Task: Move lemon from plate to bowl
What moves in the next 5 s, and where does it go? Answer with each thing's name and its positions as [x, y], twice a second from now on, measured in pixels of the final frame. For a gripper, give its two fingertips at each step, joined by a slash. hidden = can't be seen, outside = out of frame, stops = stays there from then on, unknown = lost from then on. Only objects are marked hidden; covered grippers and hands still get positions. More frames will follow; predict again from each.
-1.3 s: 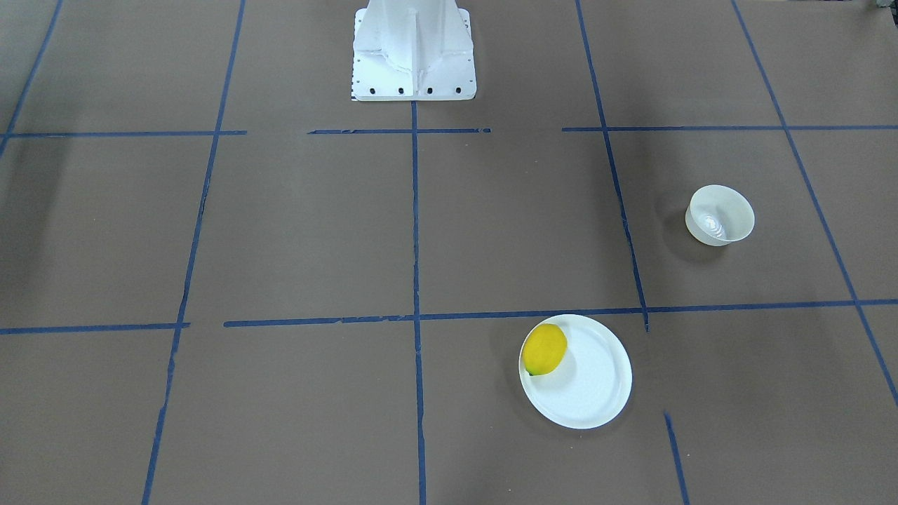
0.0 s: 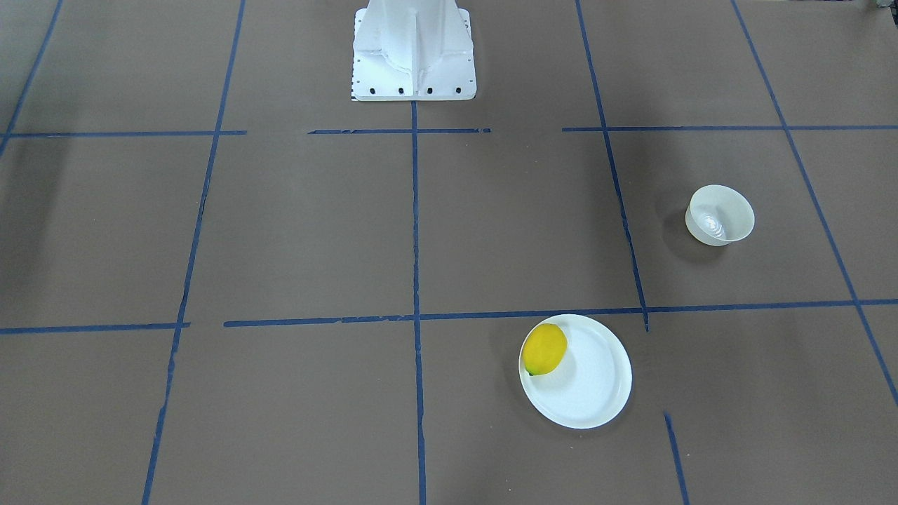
yellow lemon: [544, 349] [544, 349] [544, 349] [544, 349] [544, 349] [544, 349] [544, 349] [544, 349] [565, 350] [617, 312] [662, 272]
black robot gripper: outside outside outside [572, 316]/[615, 337] [542, 339]/[584, 358] [534, 342]/[576, 361] [529, 343]/[568, 363] [529, 342]/[564, 361] [548, 342]/[584, 361] [598, 303]/[635, 321] [642, 264]/[679, 282]

